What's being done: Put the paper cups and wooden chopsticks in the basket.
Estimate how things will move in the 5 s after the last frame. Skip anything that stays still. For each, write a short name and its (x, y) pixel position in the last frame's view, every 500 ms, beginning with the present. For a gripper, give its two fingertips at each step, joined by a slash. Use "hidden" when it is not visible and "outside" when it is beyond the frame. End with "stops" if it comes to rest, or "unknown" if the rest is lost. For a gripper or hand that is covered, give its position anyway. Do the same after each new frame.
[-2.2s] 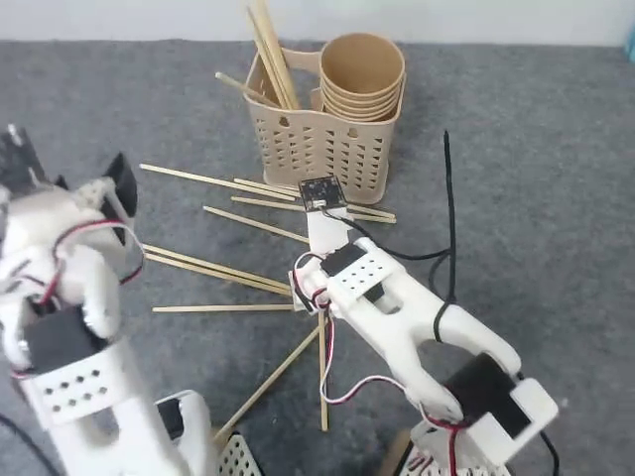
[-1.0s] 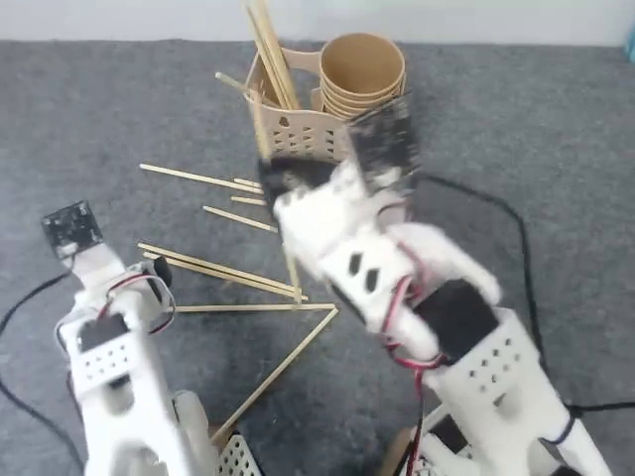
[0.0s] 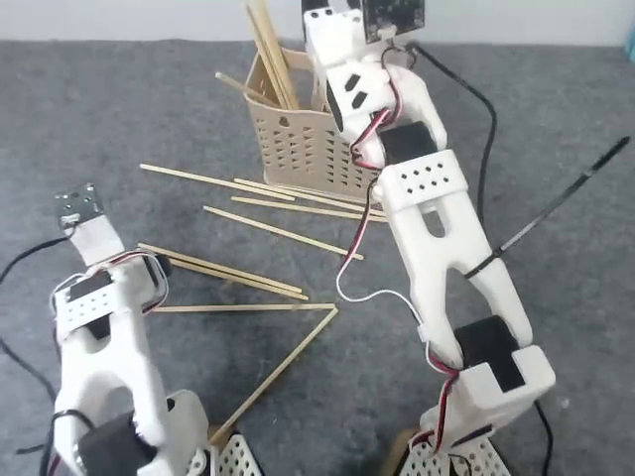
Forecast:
wooden chopstick: (219, 268) (219, 268) (219, 268) (219, 268) (207, 284) (188, 280) (169, 171) (189, 73) (266, 91) (277, 106) (277, 106)
wooden chopstick: (226, 277) (226, 277) (226, 277) (226, 277) (211, 293) (197, 299) (195, 293) stops
wooden chopstick: (244, 308) (244, 308) (244, 308) (244, 308) (232, 327) (214, 348) stops
wooden chopstick: (273, 377) (273, 377) (273, 377) (273, 377) (278, 385) (285, 397) stops
left gripper: (134, 283)/(165, 260) (137, 283)/(171, 263) (151, 270)/(189, 245) (154, 270)/(187, 246) (158, 261)/(168, 253) (150, 241)/(157, 236) (108, 118)/(116, 114) (125, 0)/(137, 0) (250, 0)/(266, 0) (226, 0)/(328, 0) (0, 35)/(63, 14)
right gripper: (303, 0)/(322, 0) (288, 22)/(313, 13) (303, 142)/(329, 131) (293, 186)/(317, 176) (299, 205)/(324, 194) (314, 252)/(338, 241) (324, 307)/(347, 297) (326, 328)/(348, 317) (323, 335)/(345, 324) (323, 335)/(345, 324) (301, 395)/(316, 377)

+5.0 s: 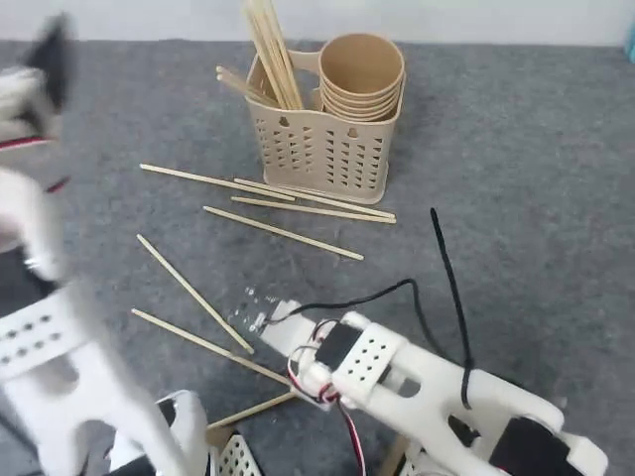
wooden chopstick: (195, 293) (195, 293) (195, 293) (195, 293) (195, 293) (195, 293) (195, 293) (195, 293) (195, 293) (191, 287) (181, 274)
wooden chopstick: (285, 397) (285, 397) (285, 397) (283, 289) (282, 182) (284, 133) (287, 99) (290, 72) (294, 75) stops
left gripper: (0, 35)/(63, 14) outside outside outside (30, 288)/(84, 258) (62, 290)/(114, 262) (102, 293)/(151, 268) (136, 294)/(181, 271) (144, 285)/(181, 264) (147, 270)/(176, 252) (142, 245)/(163, 232)
right gripper: (301, 395)/(316, 377) (300, 399)/(316, 380) (298, 396)/(304, 387) (296, 310)/(304, 302) (294, 223)/(305, 217) (290, 147)/(308, 140) (286, 72)/(311, 64) (288, 23)/(320, 13) (315, 71)/(348, 63) (335, 118)/(368, 111) (345, 164)/(376, 157)

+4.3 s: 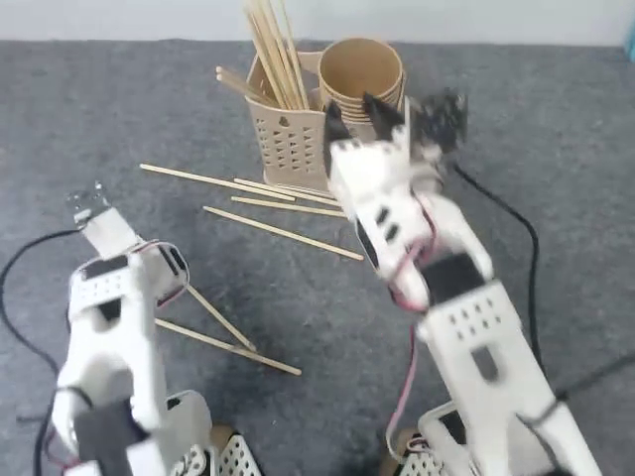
wooden chopstick: (195, 293) (185, 279) (175, 265) (165, 252) (164, 65) (260, 48) (283, 69) (283, 80) (283, 90) stops
wooden chopstick: (214, 342) (210, 349) (206, 356) (201, 363) stops
left gripper: (149, 280)/(182, 260) (144, 255)/(168, 240) (139, 230)/(155, 219) (134, 205)/(142, 199) (90, 0)/(100, 0) (203, 0)/(215, 0) (248, 0)/(264, 0) (232, 0)/(315, 0) (93, 29)/(216, 15) outside outside
right gripper: (331, 100)/(365, 93) (341, 145)/(373, 139) (351, 191)/(381, 184) (361, 236)/(389, 230) (346, 248)/(373, 238) (346, 248)/(373, 238) (346, 248)/(373, 238) (346, 252)/(373, 242) (330, 278)/(356, 263) (292, 312)/(317, 297) (238, 352)/(260, 336)

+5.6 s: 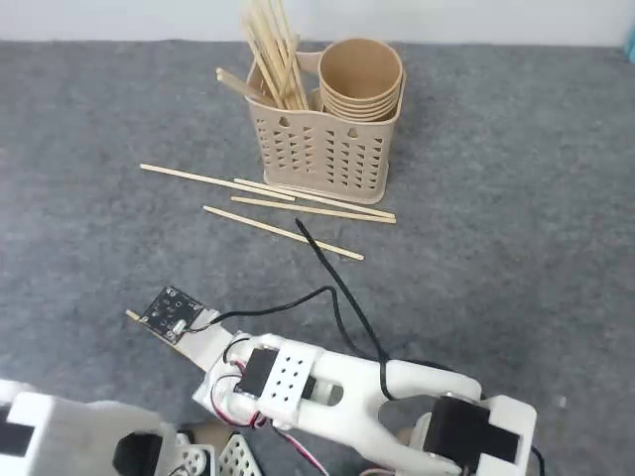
wooden chopstick: (201, 363) (201, 366) (202, 343) (205, 221) (285, 92) (319, 42) (317, 46) (306, 60) (293, 79) stops
left gripper: outside outside outside outside outside (65, 207)/(112, 182) (119, 210)/(167, 190) (163, 209)/(213, 192) (190, 209)/(238, 190) (186, 198)/(227, 178) (189, 186)/(228, 165)
right gripper: (208, 387)/(226, 368) (211, 384)/(221, 374) (214, 363)/(222, 356) (223, 252)/(232, 246) (281, 86)/(293, 83) (318, 25)/(330, 22) (315, 14)/(328, 10) (315, 12)/(333, 7) (326, 74)/(352, 65) (354, 195)/(377, 192) (331, 257)/(354, 250)

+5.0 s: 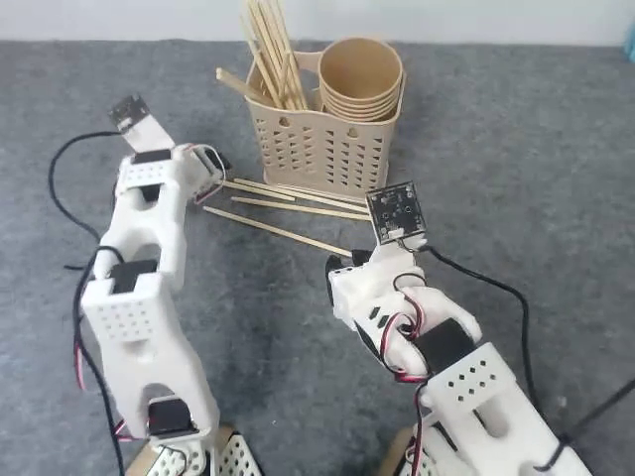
wooden chopstick: (217, 181) (215, 186) (200, 196) (179, 154) (132, 87) (39, 92) (62, 131) (174, 80) (242, 57) (271, 64) (275, 90)
wooden chopstick: (314, 210) (312, 224) (305, 280) stops
wooden chopstick: (284, 233) (281, 239) (270, 262) stops
left gripper: (189, 186)/(228, 165) (178, 181)/(197, 167) (172, 168)/(179, 163) (146, 114)/(154, 109) (100, 17)/(108, 12) (1, 14)/(3, 8) (4, 42)/(18, 38) (136, 12)/(152, 11) (220, 0)/(236, 0) (250, 0)/(278, 3) (198, 17)/(287, 23)

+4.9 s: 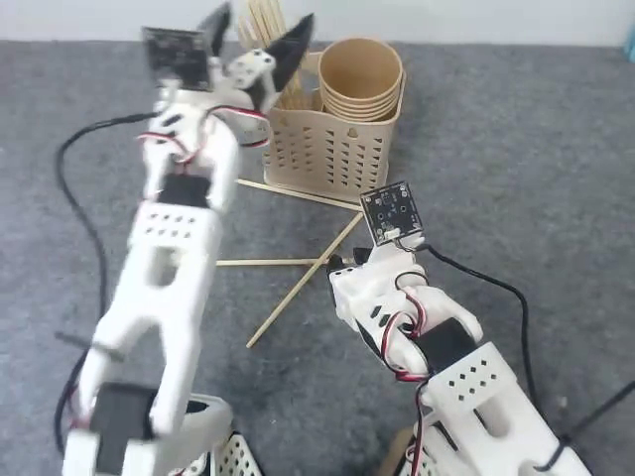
wooden chopstick: (305, 280) (305, 280) (305, 280) (305, 280) (301, 264) (294, 224) (286, 184) (294, 117) (312, 31) (306, 34) (296, 61)
left gripper: (228, 2)/(314, 13) (76, 77)/(182, 64) (47, 156)/(120, 136) (18, 235)/(59, 207) (0, 283)/(23, 250) (0, 284)/(24, 252) (0, 285)/(25, 253) (5, 281)/(44, 248) (13, 274)/(73, 238) (16, 273)/(80, 236) (17, 273)/(81, 236)
right gripper: (333, 255)/(355, 248) (334, 262)/(356, 253) (325, 275)/(336, 260) (315, 288)/(315, 268) (304, 277)/(300, 256) (291, 231)/(292, 216) (277, 185)/(284, 175) (285, 111)/(295, 106) (307, 19)/(319, 18) (300, 6)/(314, 5) (291, 24)/(316, 18)

